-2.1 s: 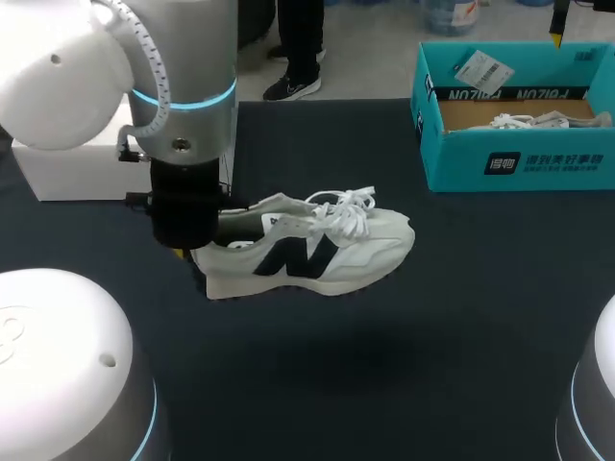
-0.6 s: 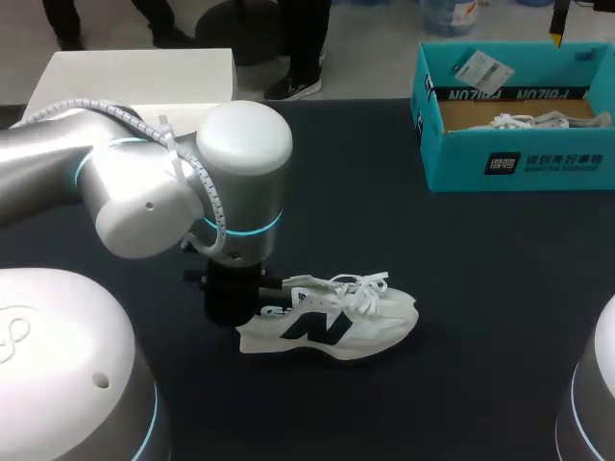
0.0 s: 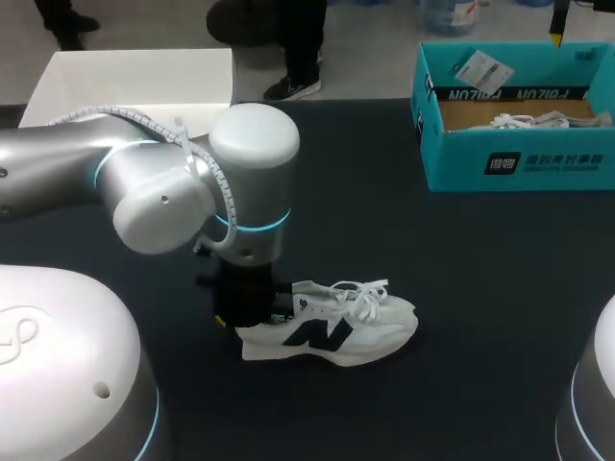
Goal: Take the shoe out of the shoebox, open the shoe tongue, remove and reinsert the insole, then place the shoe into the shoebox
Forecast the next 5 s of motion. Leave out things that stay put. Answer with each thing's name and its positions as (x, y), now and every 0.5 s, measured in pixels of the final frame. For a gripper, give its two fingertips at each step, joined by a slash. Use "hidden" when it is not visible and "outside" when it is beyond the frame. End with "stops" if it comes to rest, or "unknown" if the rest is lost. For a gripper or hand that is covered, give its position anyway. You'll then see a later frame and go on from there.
robot's left gripper: (254, 324)/(228, 322) (263, 293)/(209, 304) (233, 264)/(182, 293) (224, 265)/(175, 299) (197, 254)/(159, 295) (181, 255)/(159, 298) (178, 251)/(165, 291) (187, 265)/(177, 308) (193, 270)/(183, 313) (197, 274)/(191, 315) (213, 289)/(210, 329)

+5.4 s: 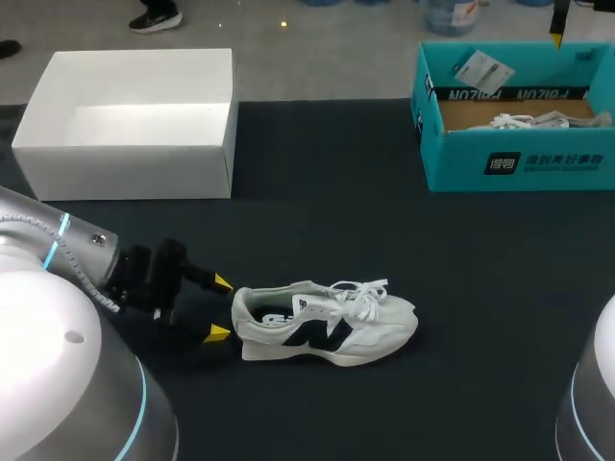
robot's left gripper: (228, 295)/(226, 334) (240, 306)/(237, 344) (246, 311)/(241, 350) (252, 307)/(250, 346) (257, 310)/(254, 349) (261, 311)/(260, 350) stops
robot's right gripper: (561, 46)/(613, 53) (561, 46)/(613, 53) (561, 46)/(613, 53) (561, 46)/(613, 53) (561, 46)/(613, 53) (561, 46)/(613, 53) (561, 46)/(613, 53) (561, 46)/(613, 53) (560, 46)/(612, 52) (491, 70)/(542, 77) (432, 124)/(483, 132)

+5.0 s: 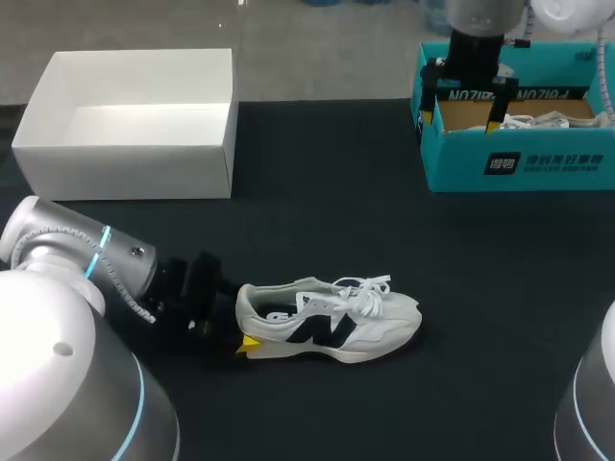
robot's right gripper: (432, 124)/(483, 132) (391, 168)/(441, 178) (391, 169)/(441, 179) (363, 198)/(414, 202) (326, 240)/(381, 244) (292, 271)/(347, 273) (281, 303)/(335, 299) (287, 312)/(339, 304) (305, 311)/(335, 306) (318, 302)/(335, 298) (333, 299)/(334, 299)

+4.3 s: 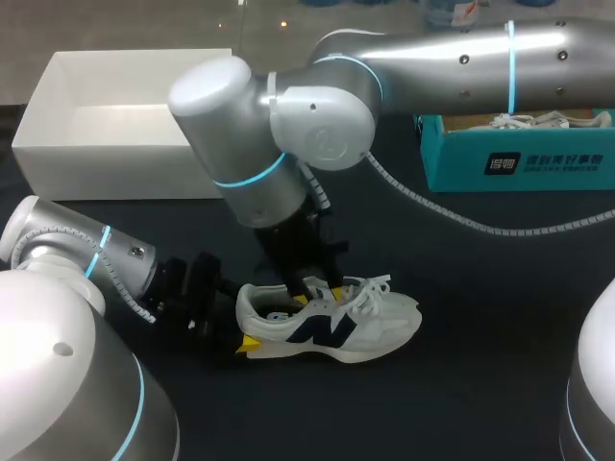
robot's right gripper: (312, 305)/(336, 300) (329, 300)/(331, 299) (343, 298)/(344, 298) (373, 292)/(374, 292) (406, 304)/(407, 304) (413, 318)/(415, 318) (394, 306)/(418, 306) (339, 273)/(395, 268) (299, 274)/(353, 257) (288, 271)/(336, 246) (291, 266)/(302, 255)

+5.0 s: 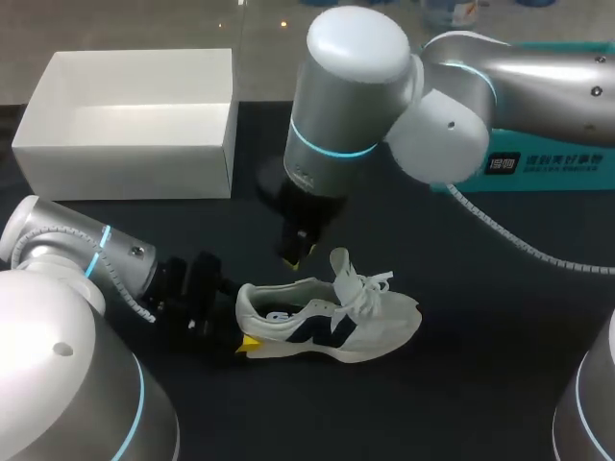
robot's right gripper: (291, 266)/(302, 255) (293, 257)/(293, 257) (295, 262)/(295, 262) (292, 287)/(292, 287) (291, 287)/(291, 287) (312, 301)/(312, 301) (313, 318)/(313, 318) (313, 314)/(313, 314) (313, 323)/(315, 307) (309, 328)/(311, 319) (308, 324)/(309, 323)

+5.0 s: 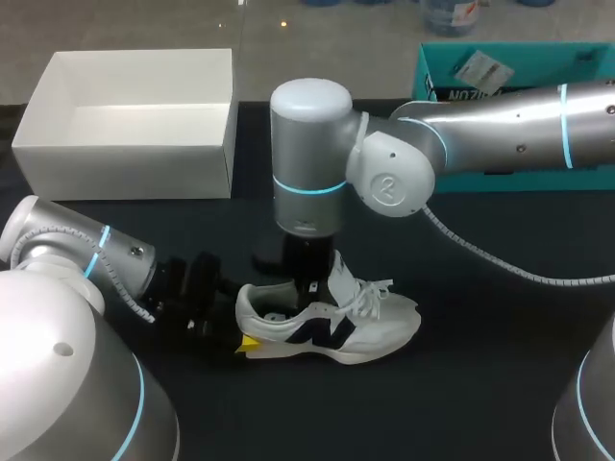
black insole with white logo: (328, 324) (328, 318) (329, 311) (323, 303) (320, 303) (315, 302) (307, 296) (300, 291) (293, 287) (285, 277) (284, 252)
robot's right gripper: (308, 324)/(309, 323) (313, 299)/(313, 298) (322, 296)/(322, 296) (314, 275)/(314, 274) (309, 294)/(309, 286) (317, 299)/(317, 291) (299, 277)/(299, 276) (286, 274)/(286, 272) (293, 275)/(293, 274) (288, 267)/(288, 266) (286, 247)/(286, 246)

